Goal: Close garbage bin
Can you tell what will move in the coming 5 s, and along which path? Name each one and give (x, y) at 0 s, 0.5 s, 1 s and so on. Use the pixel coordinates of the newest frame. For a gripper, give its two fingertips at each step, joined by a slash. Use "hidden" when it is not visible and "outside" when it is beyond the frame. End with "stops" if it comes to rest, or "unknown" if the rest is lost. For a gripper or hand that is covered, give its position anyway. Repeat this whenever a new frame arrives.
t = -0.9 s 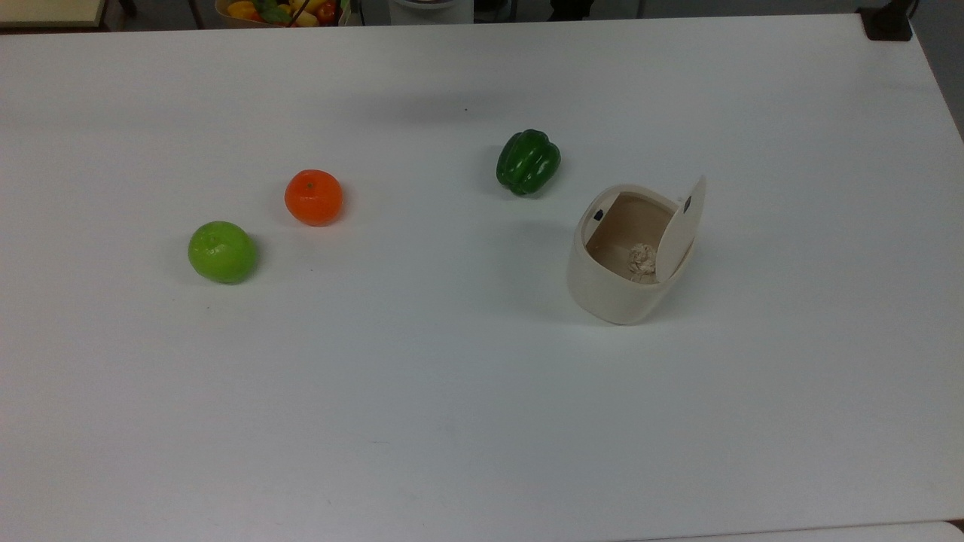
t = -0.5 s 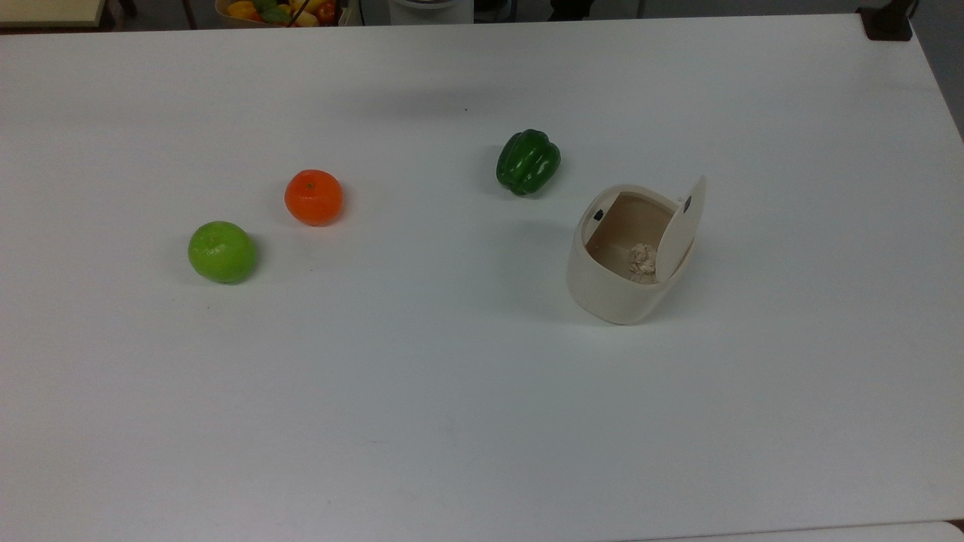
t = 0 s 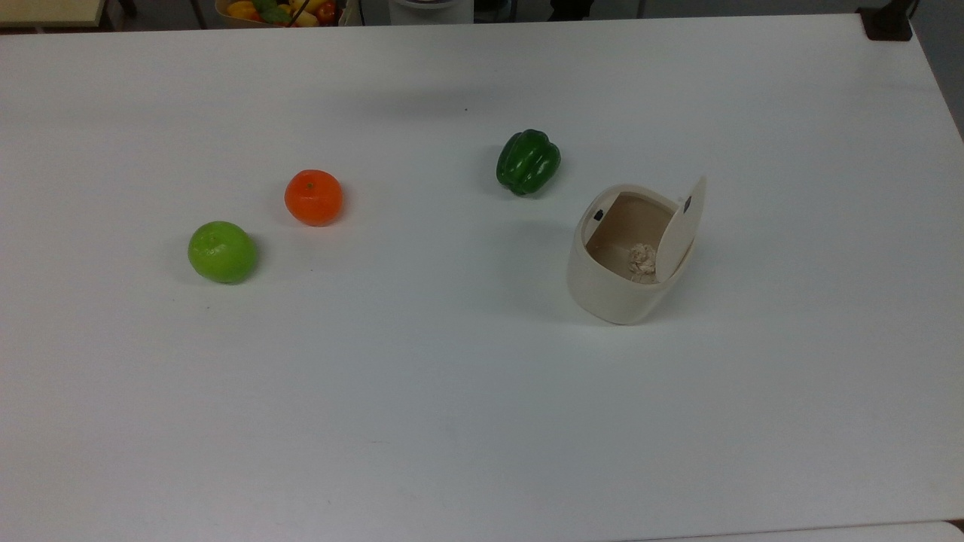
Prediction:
gripper: outside/(341, 2) outside/(329, 13) (279, 19)/(298, 22) (304, 59)/(304, 59) (414, 148)/(415, 148) (550, 175)/(550, 174) (659, 216)/(660, 215) (712, 233)/(712, 233) (709, 224)/(710, 223) (692, 207)/(693, 207) (661, 209)/(661, 209)

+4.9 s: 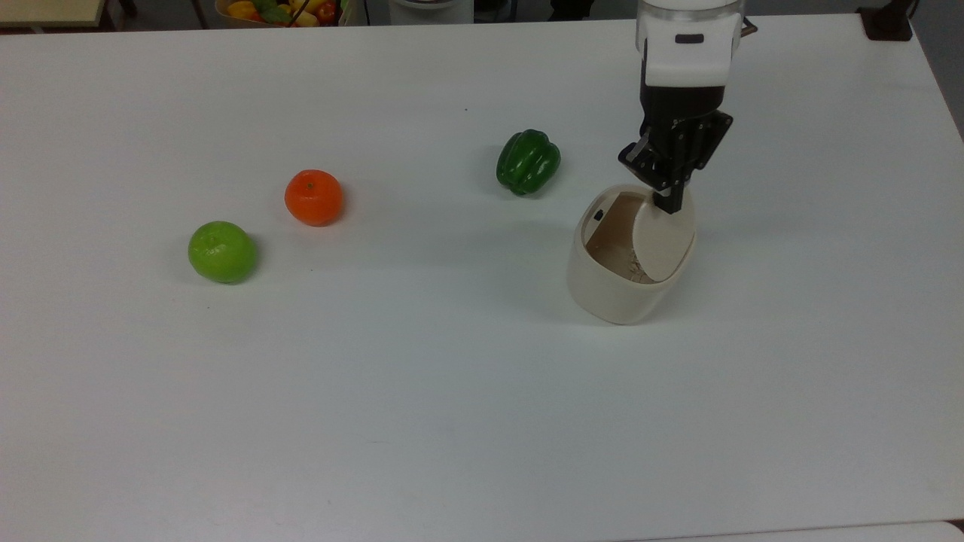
gripper: (670, 211)/(671, 211) (650, 209)/(651, 208) (632, 220)/(633, 219) (620, 227)/(620, 227) (617, 226)/(617, 226) (617, 226)/(617, 226) (616, 218)/(616, 218) (562, 142)/(562, 142) (434, 39)/(436, 39) (353, 27)/(401, 31) unknown

